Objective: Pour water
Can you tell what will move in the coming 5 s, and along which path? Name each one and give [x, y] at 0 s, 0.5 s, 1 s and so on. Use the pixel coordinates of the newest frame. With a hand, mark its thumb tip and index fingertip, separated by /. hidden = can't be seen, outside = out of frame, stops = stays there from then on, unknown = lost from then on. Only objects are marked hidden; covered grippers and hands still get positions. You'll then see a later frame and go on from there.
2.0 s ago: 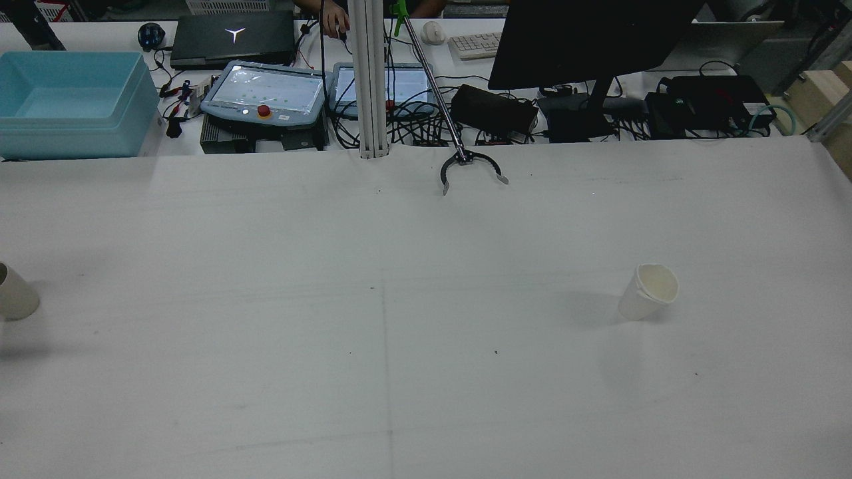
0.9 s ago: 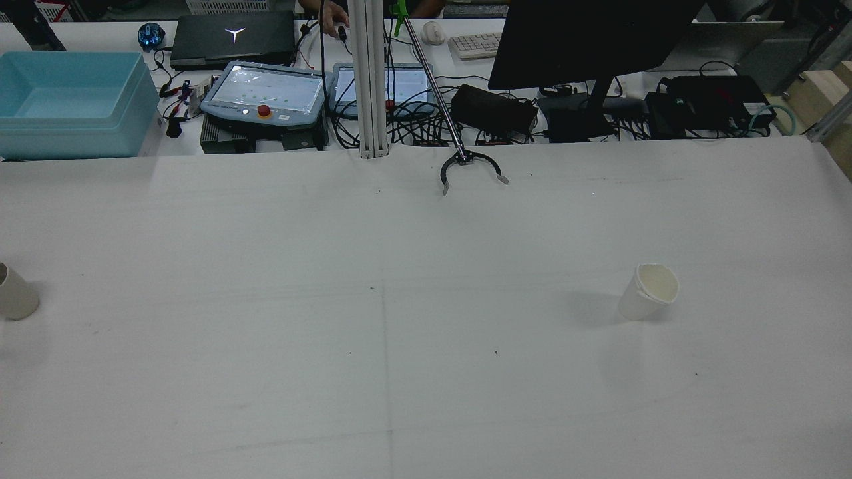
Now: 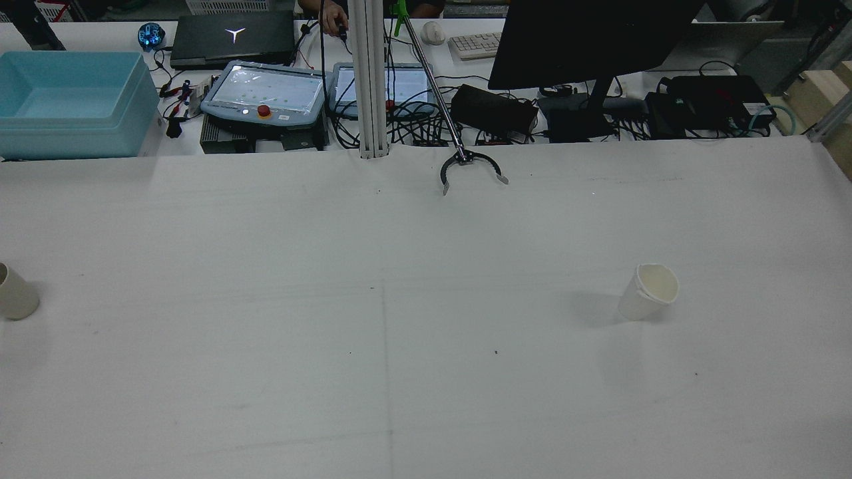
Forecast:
left robot hand: outside outside outside outside outside [4, 331]/[20, 229] [6, 335]/[25, 229] [2, 339]/[20, 231] [7, 332]/[24, 235] [4, 338]/[29, 243] [0, 331]/[27, 249]

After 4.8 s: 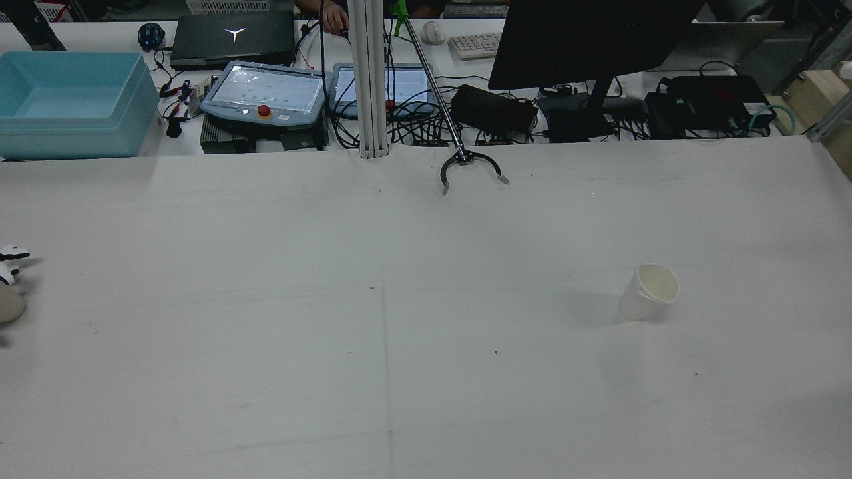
left robot hand: [0, 338]/[29, 254] [0, 316]/[21, 238] [0, 310]/[14, 233] [0, 309]/[12, 232] outside outside outside outside outside outside outside
right robot hand: [840, 69]/[851, 0] [824, 70]/[851, 0] [808, 90]/[848, 1] [795, 113]/[831, 15] [759, 153]/[787, 58] [722, 194]/[742, 101] [691, 231]/[705, 144] [667, 246]/[678, 166] [645, 265]/[655, 185] [656, 282]/[663, 203] [653, 290]/[660, 211]

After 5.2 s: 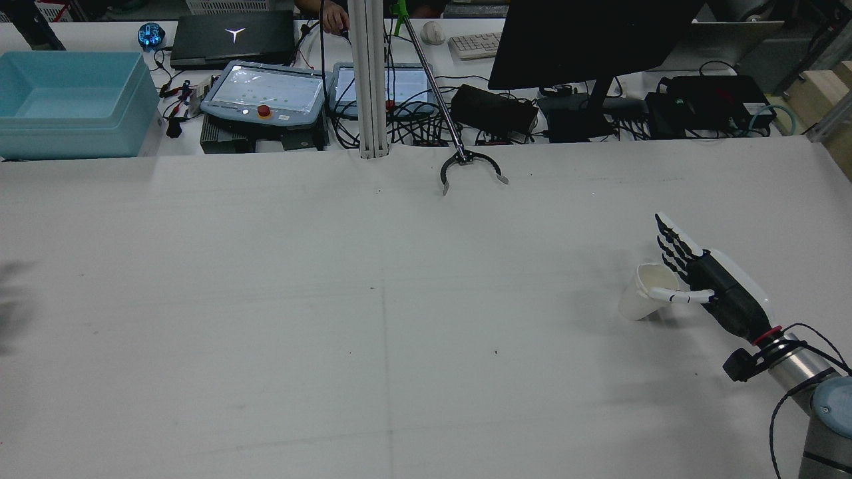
white paper cup: [648, 291] [648, 291] [648, 291] [648, 291] [648, 289] [648, 290] [645, 291] [644, 292] [653, 287] [680, 237] [709, 195]
left robot hand: outside outside outside outside outside outside outside outside outside [2, 308]/[26, 229] [101, 273]/[139, 192]
right robot hand: [650, 293]/[656, 213] [643, 298]/[648, 219] [641, 305]/[644, 225] [637, 303]/[640, 228] [634, 304]/[636, 231] [631, 306]/[633, 234] [627, 308]/[627, 238] [623, 309]/[621, 240] [628, 300]/[622, 229] [653, 255]/[641, 184] [686, 217]/[672, 146]

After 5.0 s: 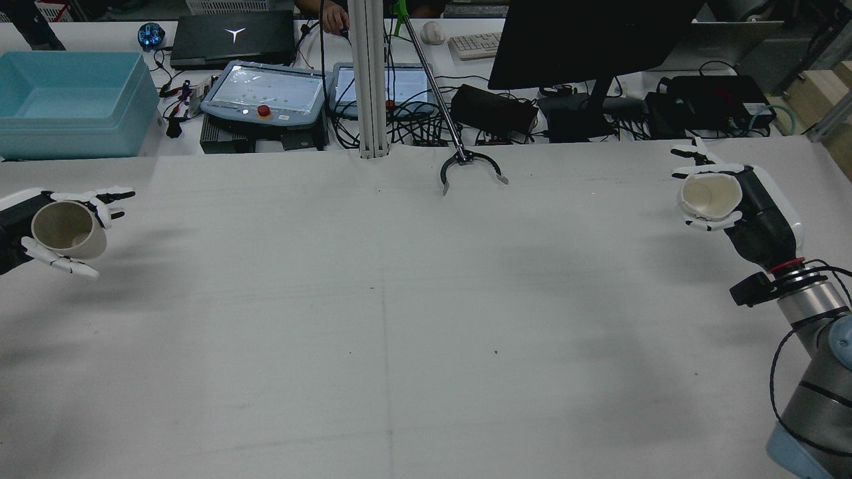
white paper cup: [708, 197] [716, 169] [683, 173] [643, 182] [573, 206] [540, 201] [518, 207] [480, 233] [442, 260] [532, 237] [628, 213]
beige paper cup: [69, 230] [134, 220] [204, 249] [273, 279] [327, 306] [346, 314] [366, 325] [374, 329] [382, 332] [278, 279] [170, 224]
left robot hand: [97, 274]/[134, 193] [155, 266]/[198, 187] [220, 297]/[265, 220] [283, 328]/[331, 253] [331, 355]/[379, 283] [354, 352]/[395, 293] [371, 364]/[415, 306] [378, 369]/[422, 311] [386, 374]/[430, 316] [290, 320]/[336, 262] [190, 263]/[238, 205]
right robot hand: [686, 220]/[671, 149] [688, 192]/[686, 116] [656, 196]/[652, 130] [617, 205]/[610, 145] [547, 232]/[538, 159] [520, 232]/[505, 136] [512, 237]/[488, 133] [485, 264]/[448, 156] [459, 290]/[409, 179] [531, 264]/[502, 171] [606, 236]/[600, 162]

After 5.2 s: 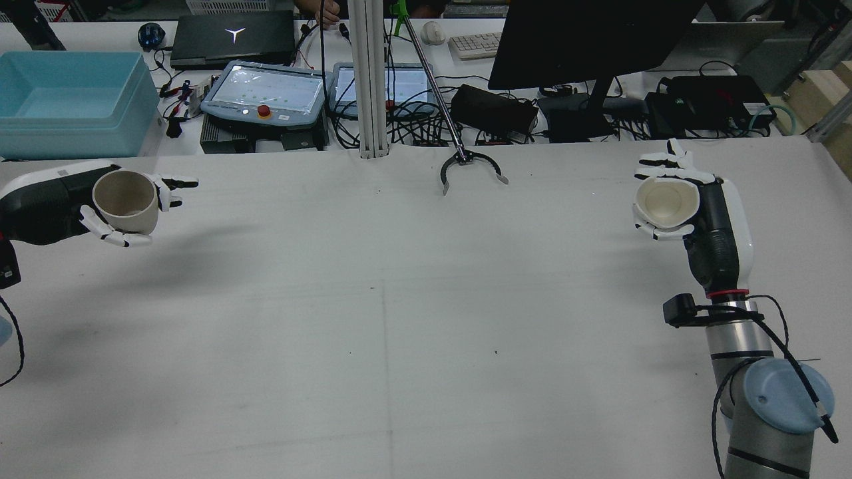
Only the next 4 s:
white paper cup: [666, 204] [662, 215] [659, 226] [655, 230] stops
beige paper cup: [126, 202] hidden hidden hidden hidden hidden hidden hidden [0, 289]
right robot hand: [636, 225]/[639, 158] [634, 236]/[649, 162] [631, 246]/[658, 166] [628, 251]/[659, 169] stops

